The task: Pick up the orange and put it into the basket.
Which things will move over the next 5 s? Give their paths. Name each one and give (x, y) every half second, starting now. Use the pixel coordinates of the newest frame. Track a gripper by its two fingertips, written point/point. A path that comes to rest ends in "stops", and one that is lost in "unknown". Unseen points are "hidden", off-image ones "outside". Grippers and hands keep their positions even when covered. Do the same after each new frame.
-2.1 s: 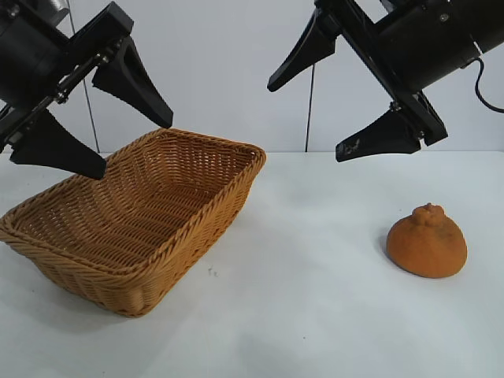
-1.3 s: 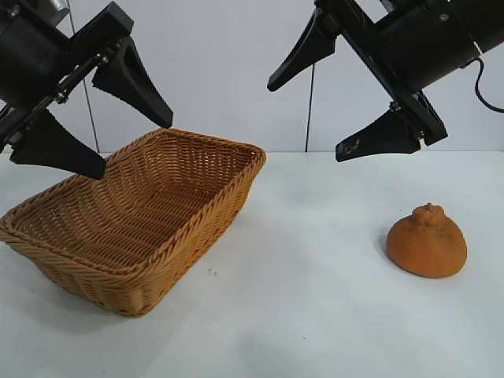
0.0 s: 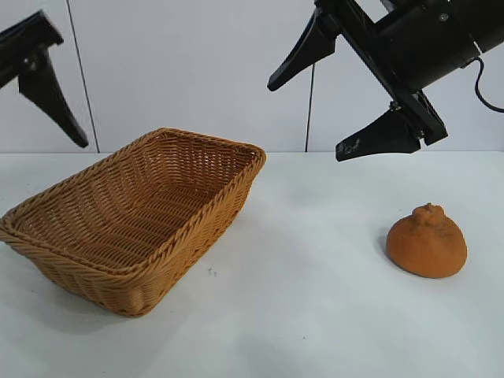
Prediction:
brown wicker basket: (132, 220) (133, 220) (149, 224) (164, 227) (179, 218) (193, 197) (193, 231) (192, 239) stops
left gripper: (85, 146)/(0, 180) (68, 183)/(1, 206) (73, 219)/(27, 240) (78, 255)/(53, 274) (84, 251)/(67, 264) (91, 208)/(69, 210) (97, 231)/(72, 229) (110, 221)/(65, 231) (84, 175)/(36, 194) (8, 129)/(0, 142) outside

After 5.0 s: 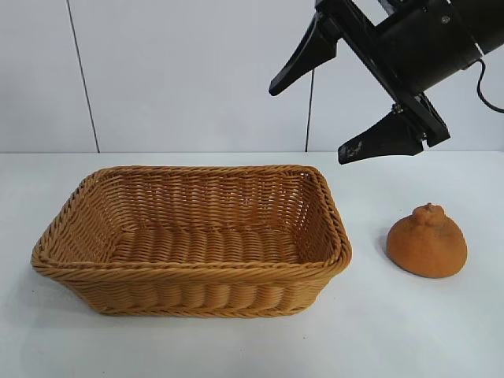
orange with knobby top: (426, 243) (426, 243) (426, 243) (426, 243) (426, 243) (426, 243) (431, 235) (408, 188) (338, 109) (237, 141) (207, 230)
right gripper: (271, 93)/(339, 158) (271, 93)/(339, 158) (270, 84)/(339, 147) (325, 86)/(405, 126) (391, 116)/(477, 142) (406, 185)/(485, 207) (416, 236)/(469, 242) (404, 191)/(435, 182) (333, 114)/(367, 106) (231, 148)/(262, 142) (188, 222)/(228, 218)

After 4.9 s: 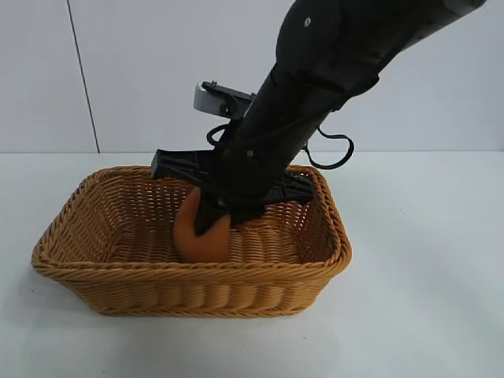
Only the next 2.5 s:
orange with knobby top: (203, 226) (220, 240) stops
right gripper: (198, 233)/(226, 226) (164, 184)/(242, 190) (323, 119)/(395, 120) outside outside outside

